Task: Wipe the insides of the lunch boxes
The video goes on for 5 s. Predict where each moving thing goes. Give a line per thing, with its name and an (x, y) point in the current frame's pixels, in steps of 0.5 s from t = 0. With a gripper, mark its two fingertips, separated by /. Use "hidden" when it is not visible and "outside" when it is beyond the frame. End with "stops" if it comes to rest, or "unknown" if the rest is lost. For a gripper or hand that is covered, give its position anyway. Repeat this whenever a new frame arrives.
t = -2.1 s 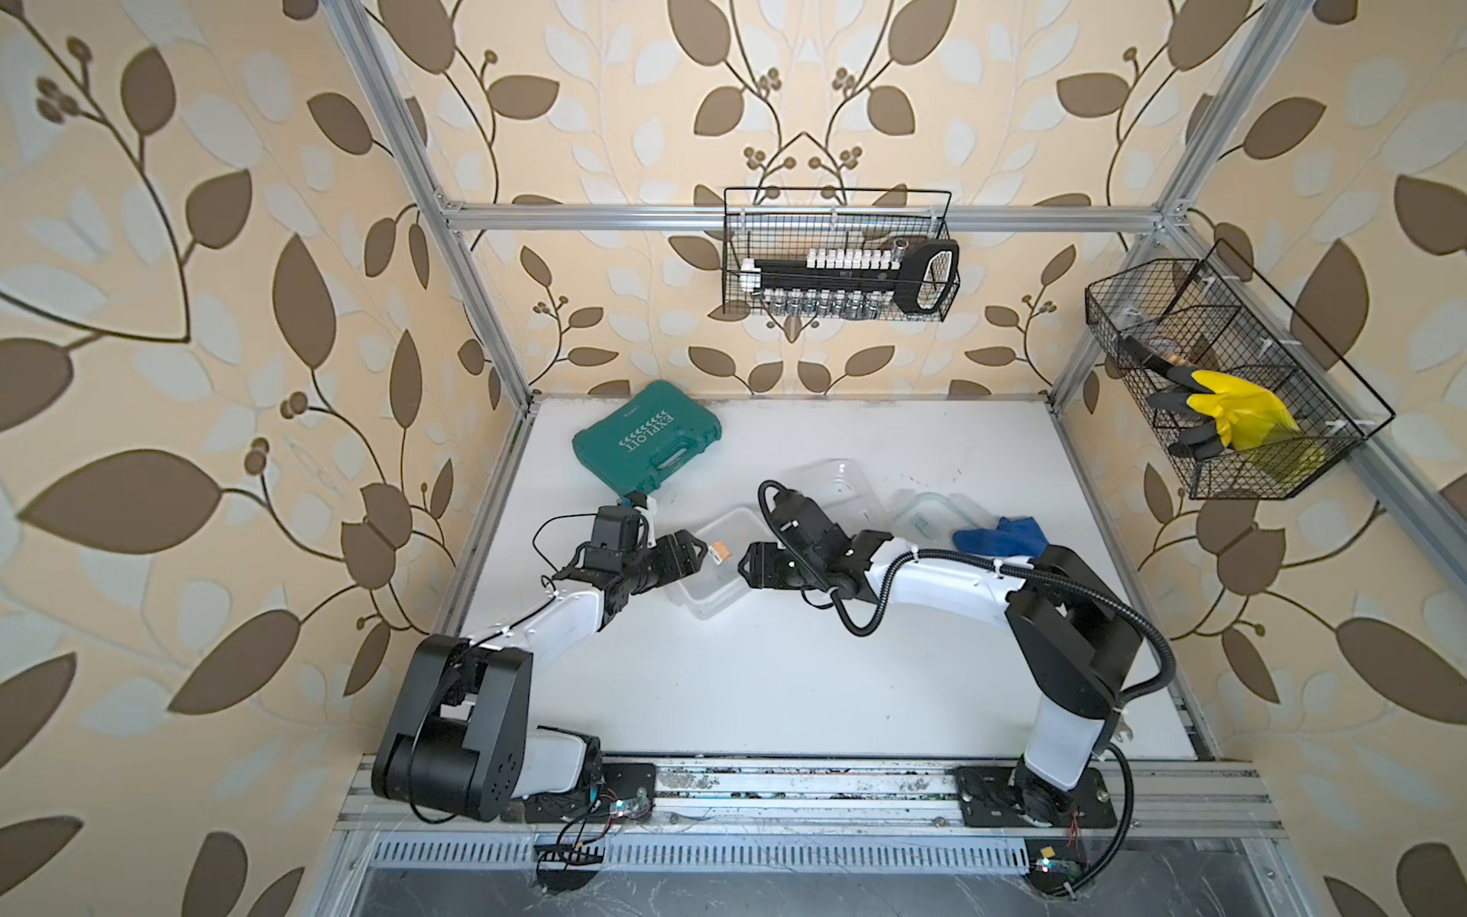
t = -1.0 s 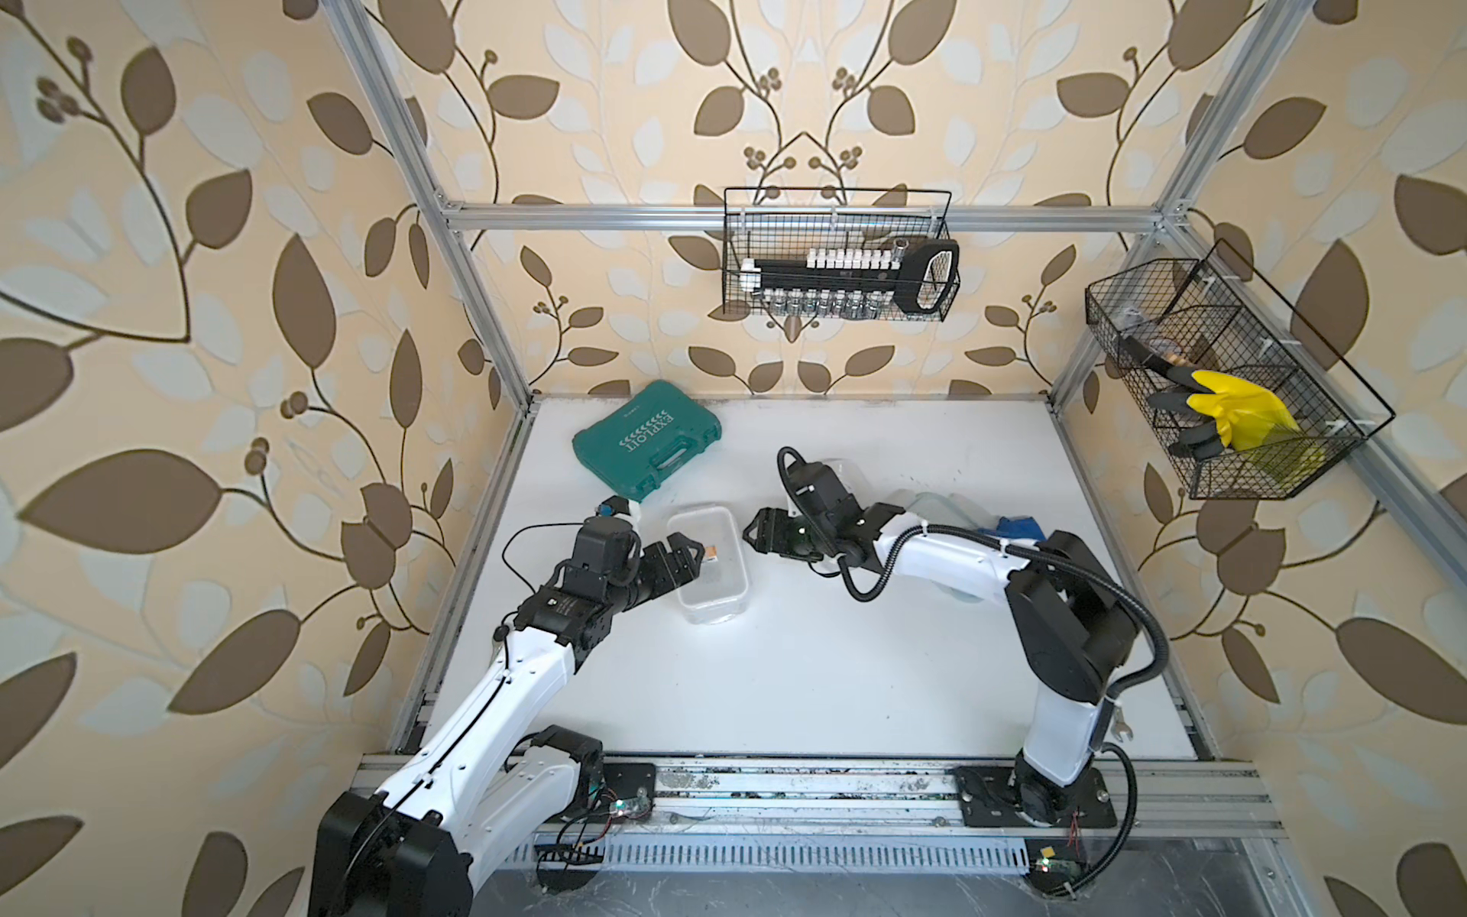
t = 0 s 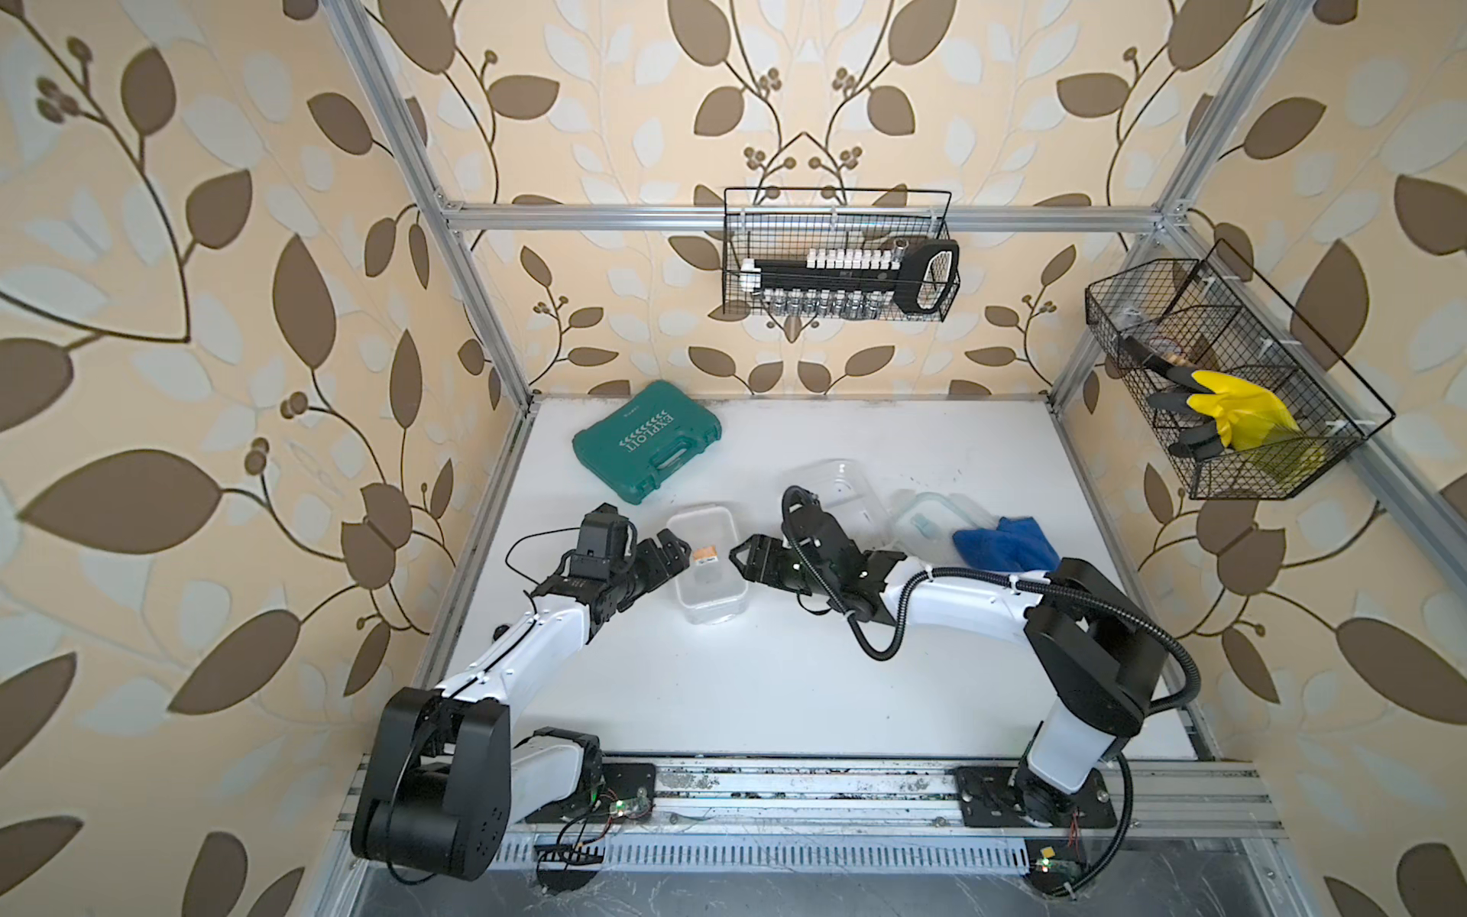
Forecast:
robot's left gripper: (646, 578)/(688, 549) (667, 568)/(698, 542) (678, 556)/(685, 546) (668, 556)/(677, 546) (667, 549)/(678, 540) (661, 549)/(675, 540) (654, 587)/(655, 586) (630, 568)/(657, 548) (655, 571)/(679, 542) (675, 555)/(689, 526) (674, 526)/(682, 501)
robot's right gripper: (731, 554)/(762, 562) (722, 565)/(753, 567) (722, 566)/(752, 568) (715, 565)/(745, 566) (713, 560)/(743, 557) (701, 558)/(731, 548) (700, 566)/(731, 553) (710, 572)/(745, 558) (718, 571)/(756, 555) (726, 564)/(765, 551) (738, 560)/(777, 548)

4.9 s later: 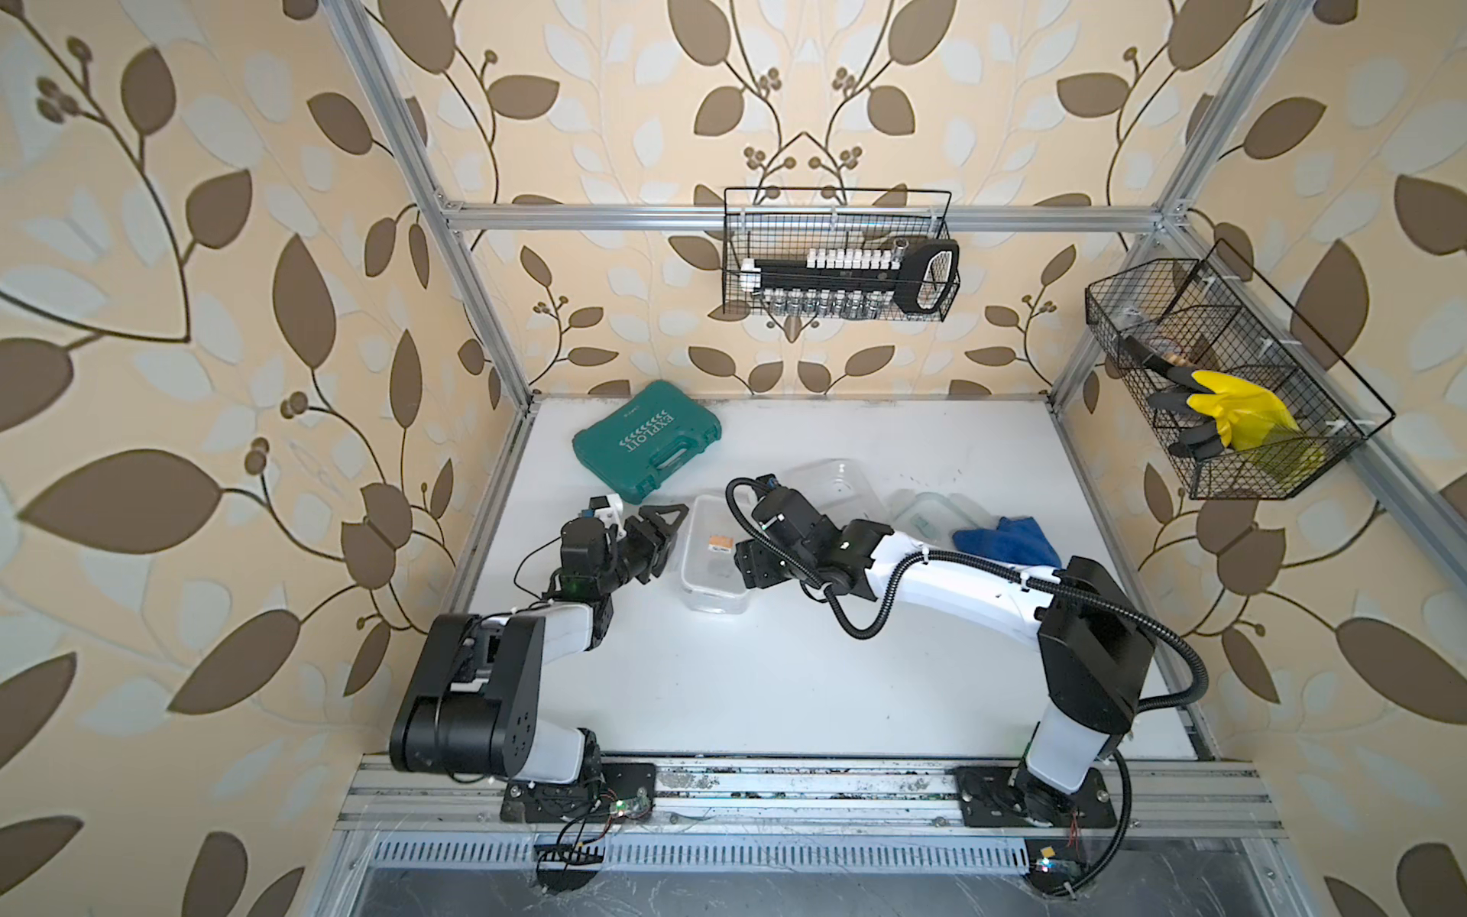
robot's left gripper: (677, 535)/(685, 509) (687, 503)/(698, 479) (652, 545)/(665, 513) (667, 564)/(674, 530) (676, 545)/(674, 518) (669, 511)/(669, 500) (672, 555)/(677, 524) (674, 555)/(679, 524) (690, 551)/(694, 523) (691, 536)/(692, 526) (691, 513)/(692, 510)
robot's right gripper: (736, 560)/(776, 547) (760, 561)/(802, 549) (772, 572)/(815, 557) (771, 580)/(811, 573) (758, 578)/(797, 572) (758, 577)/(796, 572) (759, 562)/(796, 561) (752, 563)/(782, 568) (746, 560)/(770, 568) (754, 554)/(768, 560) (755, 551)/(774, 559)

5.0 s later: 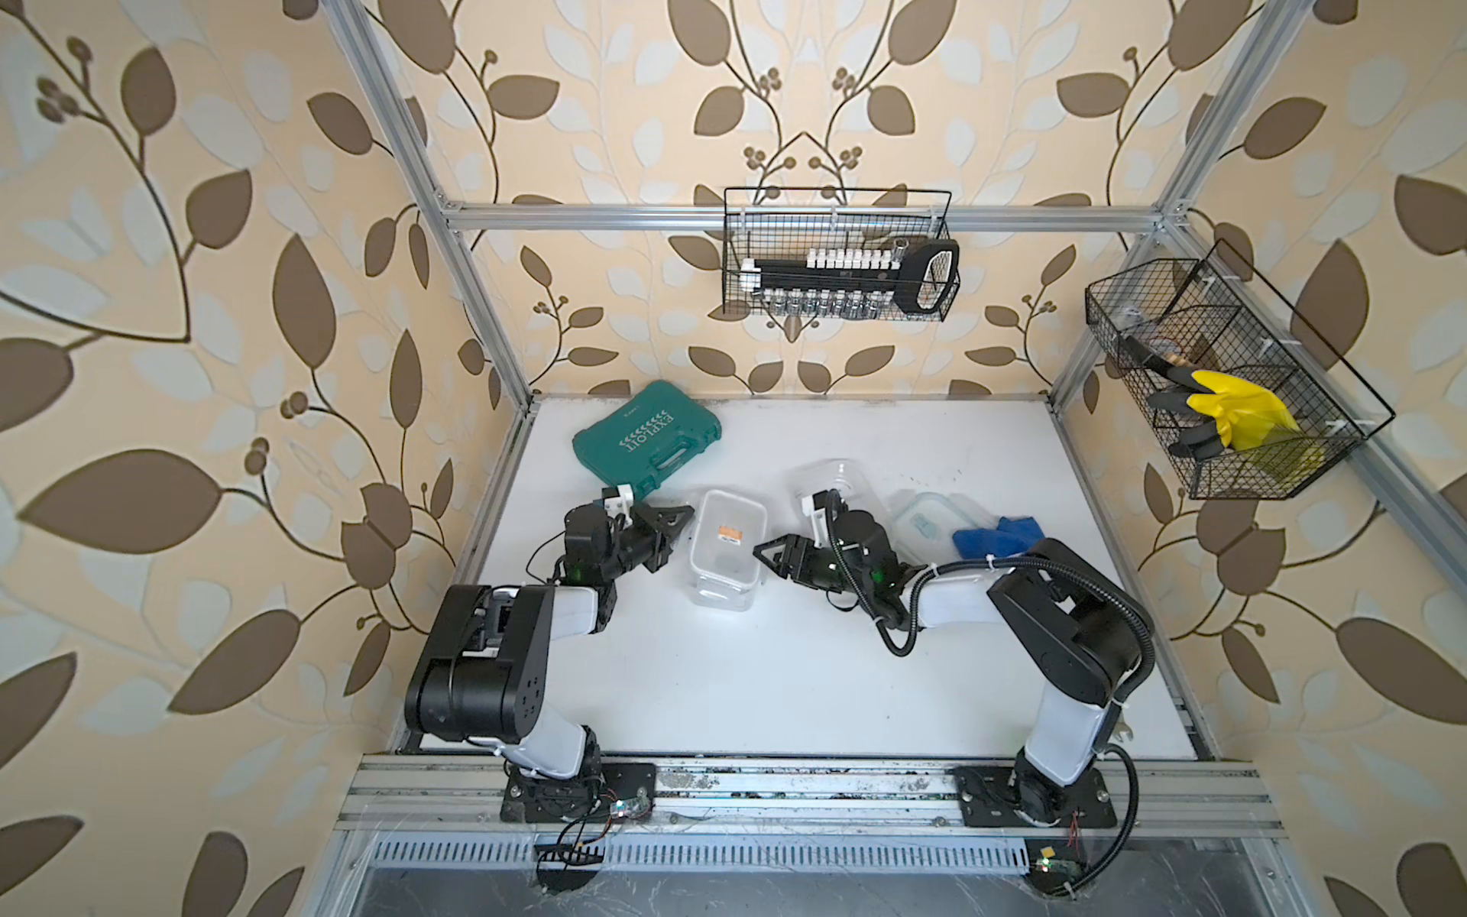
clear rectangular lunch box: (727, 557) (714, 548) (701, 539) (700, 540) (699, 542) (697, 549) stops
clear lid with orange sticker: (729, 536) (773, 565) (816, 594) (799, 614) (786, 629) stops
blue cloth: (1006, 550) (1007, 555) (1009, 559) (1010, 559) (988, 556) (874, 541) (761, 526) (712, 526) (701, 530) (690, 533) (689, 549)
robot's left gripper: (691, 513)/(692, 510) (764, 485)/(767, 483) (843, 562)/(848, 562) (823, 610)/(827, 611) (824, 607)/(857, 615) (743, 508)/(800, 506) (622, 515)/(674, 492) (647, 556)/(677, 540) (668, 550)/(672, 548) (667, 553)/(670, 551) (651, 557)/(657, 555)
robot's right gripper: (755, 551)/(774, 559) (789, 532)/(820, 536) (956, 518)/(1002, 537) (968, 552)/(1014, 565) (990, 557)/(992, 558) (996, 488)/(998, 488) (771, 481)/(772, 481) (702, 500)/(704, 500) (702, 520)/(703, 520) (680, 529)/(681, 529) (675, 577)/(676, 578)

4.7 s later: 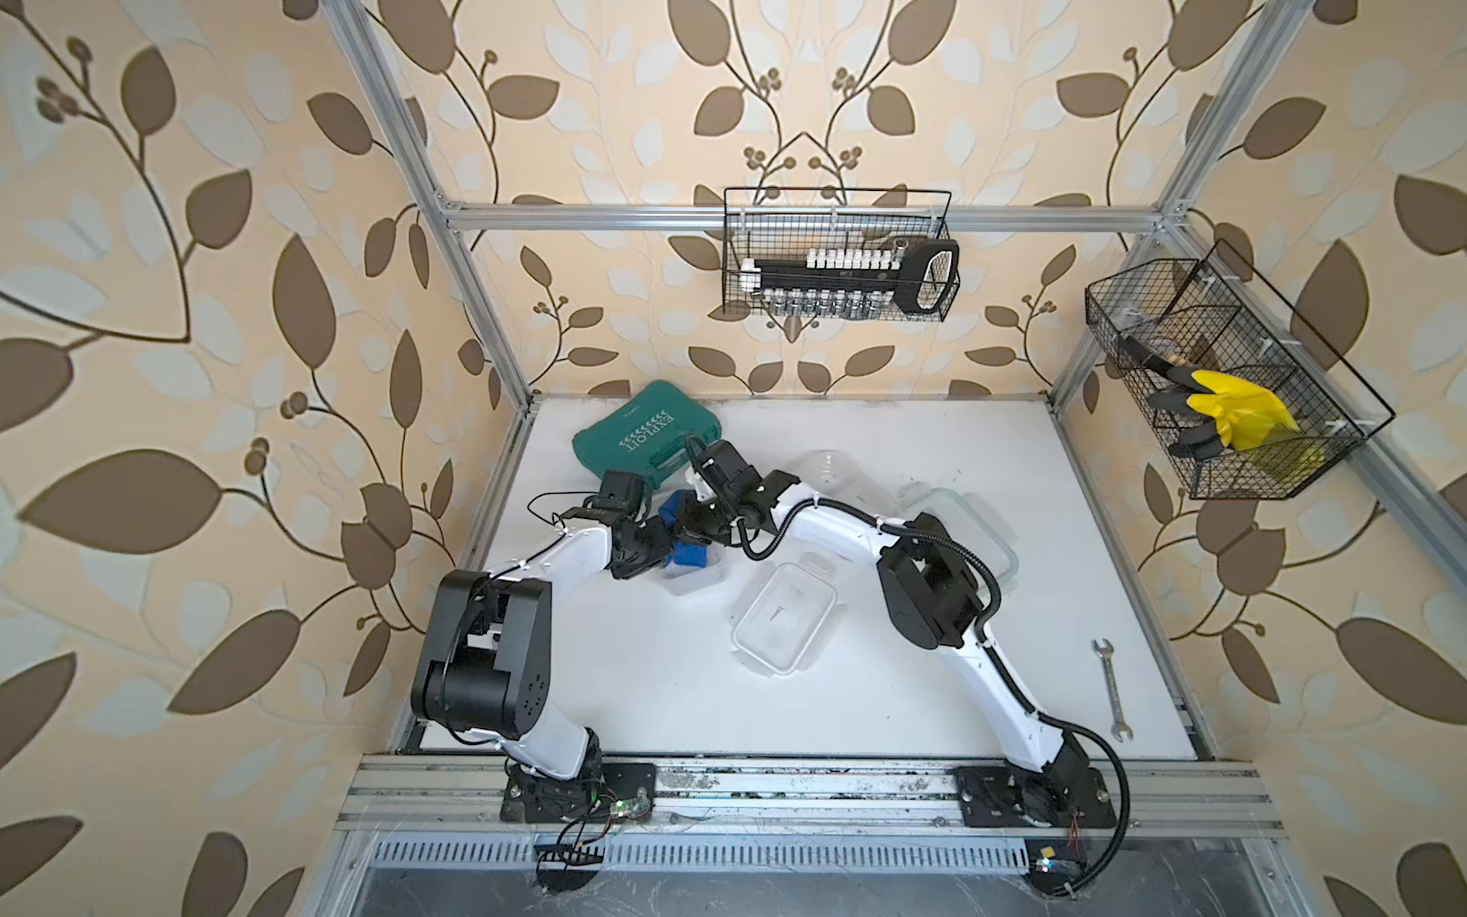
blue cloth: (685, 534) (691, 559) (713, 557) (716, 536) (713, 530) (700, 551) (692, 565) (698, 574) (722, 572) (842, 571) (921, 614)
robot's left gripper: (661, 555)/(665, 553) (657, 564)/(662, 562) (681, 554)/(685, 552) (713, 554)/(717, 553) (687, 561)/(691, 560) (673, 563)/(678, 562) (660, 558)/(665, 557) (668, 570)/(673, 569) (667, 537)/(672, 536) (667, 526)/(685, 521) (660, 523)/(701, 510)
robot's right gripper: (667, 536)/(668, 536) (685, 590)/(686, 589) (735, 571)/(736, 570) (747, 511)/(748, 511) (699, 524)/(700, 524) (686, 550)/(687, 550) (675, 574)/(676, 575) (681, 598)/(682, 599) (711, 583)/(713, 583) (850, 514)/(852, 514) (917, 603)/(919, 603)

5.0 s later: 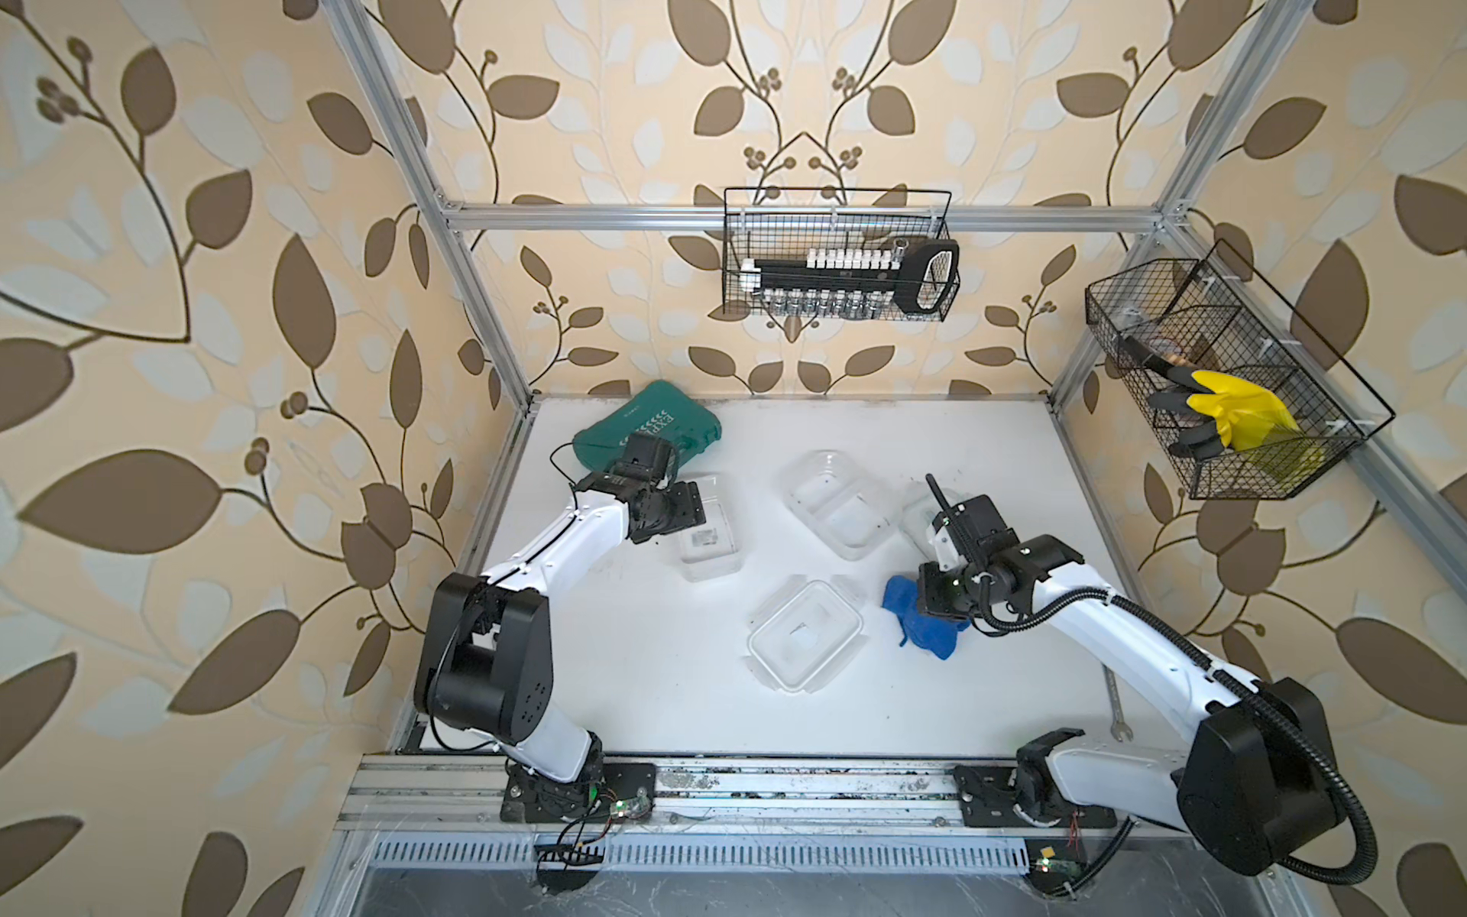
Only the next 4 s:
robot's left gripper: (660, 523)/(701, 510) (656, 522)/(707, 505) (636, 525)/(689, 508) (616, 539)/(672, 526) (588, 549)/(647, 538) stops
robot's right gripper: (917, 603)/(919, 603) (882, 610)/(928, 614) (910, 552)/(966, 547) (974, 547)/(1034, 555) (961, 534)/(1018, 542) (958, 521)/(1014, 528) stops

